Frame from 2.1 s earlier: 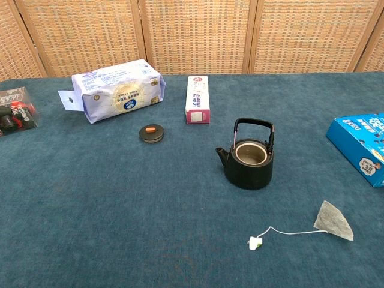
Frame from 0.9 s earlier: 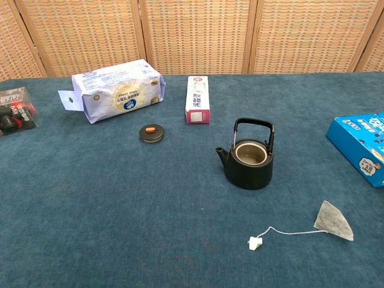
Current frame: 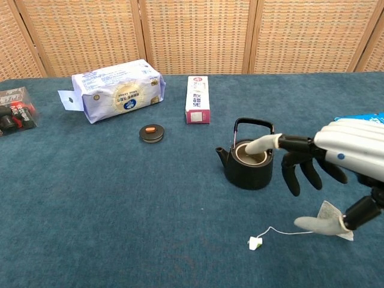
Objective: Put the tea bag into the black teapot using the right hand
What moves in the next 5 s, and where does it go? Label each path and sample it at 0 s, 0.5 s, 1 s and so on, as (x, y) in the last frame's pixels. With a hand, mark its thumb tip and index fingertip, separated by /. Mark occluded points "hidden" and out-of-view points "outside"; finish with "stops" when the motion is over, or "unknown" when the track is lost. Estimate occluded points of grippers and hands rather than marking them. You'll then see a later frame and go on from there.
silver and black robot hand: (296, 222)/(247, 151) (272, 243)/(251, 211) (262, 257)/(247, 230) (259, 256)/(250, 233) (257, 254)/(252, 234) (256, 252)/(254, 236) (255, 252)/(256, 238) (256, 250)/(260, 240) (256, 244)/(260, 237) (256, 233)/(259, 227) (258, 196)/(262, 190)

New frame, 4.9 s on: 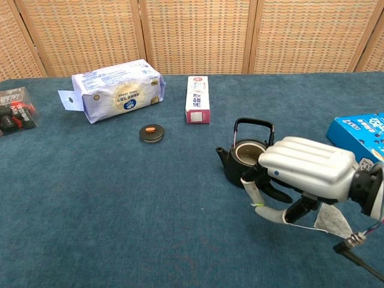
tea bag with string and tag: (333, 222) (303, 205) (248, 181) (265, 164) (262, 146) (253, 151) (249, 151) stops
silver and black robot hand: (257, 209)/(260, 203) (264, 143)/(267, 137) (269, 103)/(272, 98) (269, 78)/(273, 72) (270, 64)/(274, 59) (268, 90)/(272, 85) (266, 129)/(268, 124) (258, 155)/(259, 150) (248, 146)/(243, 145) (249, 139)/(242, 143) (255, 143)/(249, 148)

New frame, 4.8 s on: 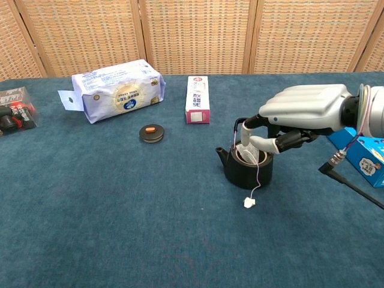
silver and black robot hand: (251, 139)/(245, 145) (260, 149)/(256, 154) (264, 156)/(258, 155) (260, 153)/(251, 150) (261, 161)/(255, 155) (267, 166)/(258, 159) (267, 154)/(256, 148) (285, 117)/(267, 108) (331, 81)/(310, 67) (380, 66)/(362, 46) outside

